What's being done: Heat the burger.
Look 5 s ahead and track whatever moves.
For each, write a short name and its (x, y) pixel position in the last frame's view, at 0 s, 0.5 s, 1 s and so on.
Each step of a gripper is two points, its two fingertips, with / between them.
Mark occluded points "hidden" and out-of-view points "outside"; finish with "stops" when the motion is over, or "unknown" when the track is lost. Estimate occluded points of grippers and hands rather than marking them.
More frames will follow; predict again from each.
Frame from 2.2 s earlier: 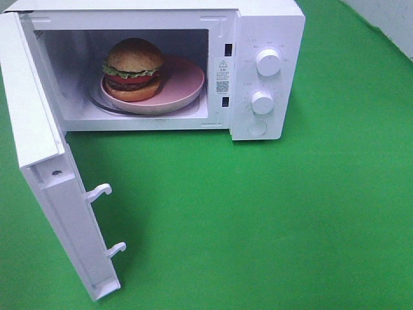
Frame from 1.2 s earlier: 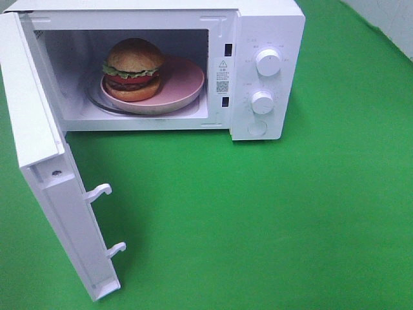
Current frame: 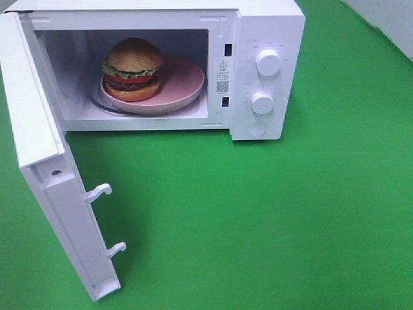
white microwave door: (52, 147) (52, 147) (52, 147) (52, 147) (61, 141) (109, 111) (126, 92) (127, 91) (128, 89) (130, 83) (130, 81)
left gripper: outside outside outside outside outside (61, 93)/(64, 98) (84, 97)/(88, 102) (117, 84)/(120, 89) (144, 72)/(147, 76) (162, 58)/(164, 62) (183, 62)/(185, 65)

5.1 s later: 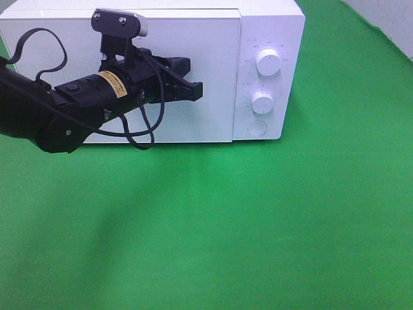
left gripper: (187, 63)/(190, 66) (197, 63)/(201, 67) (154, 90)/(157, 94) (97, 145)/(102, 149) outside outside outside outside outside outside outside

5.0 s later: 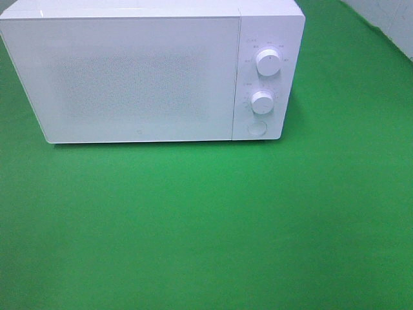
right gripper: outside outside outside (375, 61)/(382, 54) (355, 73)/(377, 74) (316, 99)/(356, 107) (274, 124)/(321, 129) (255, 117)/(300, 117) (246, 106)/(290, 106) (243, 99)/(285, 99) (241, 101)/(282, 101)

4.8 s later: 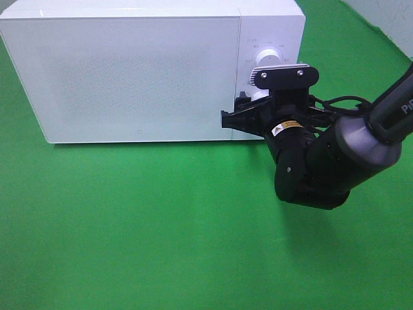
right gripper: (242, 97)/(283, 97) (241, 105)/(280, 105) (248, 103)/(275, 102) (251, 100)/(273, 104) (254, 96)/(270, 109) (260, 92)/(263, 113) (261, 91)/(260, 113) (261, 91)/(259, 113) (250, 85)/(248, 114) (257, 94)/(256, 129) (256, 99)/(270, 134)

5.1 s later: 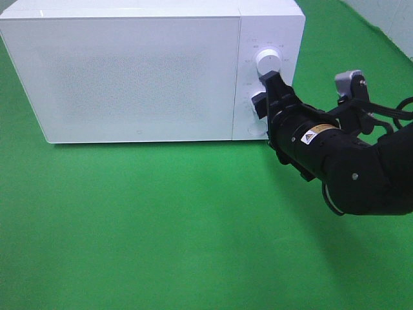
right gripper: (256, 99)/(273, 134) (242, 141)/(252, 114) (244, 175)/(241, 152) (261, 174)/(259, 158) (298, 178)/(294, 167) (342, 173)/(336, 161) outside outside outside outside outside

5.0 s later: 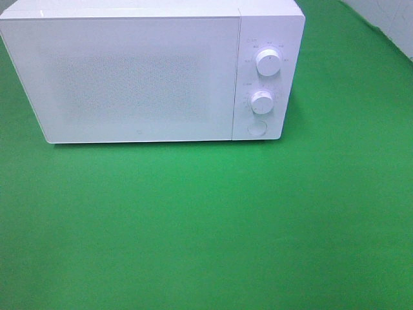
right gripper: outside outside outside outside (356, 71)/(358, 63) (325, 94)/(327, 88) (294, 116)/(297, 111) (273, 132)/(276, 129) (286, 132)/(288, 131) (281, 138)/(282, 143) (261, 143)/(261, 147)

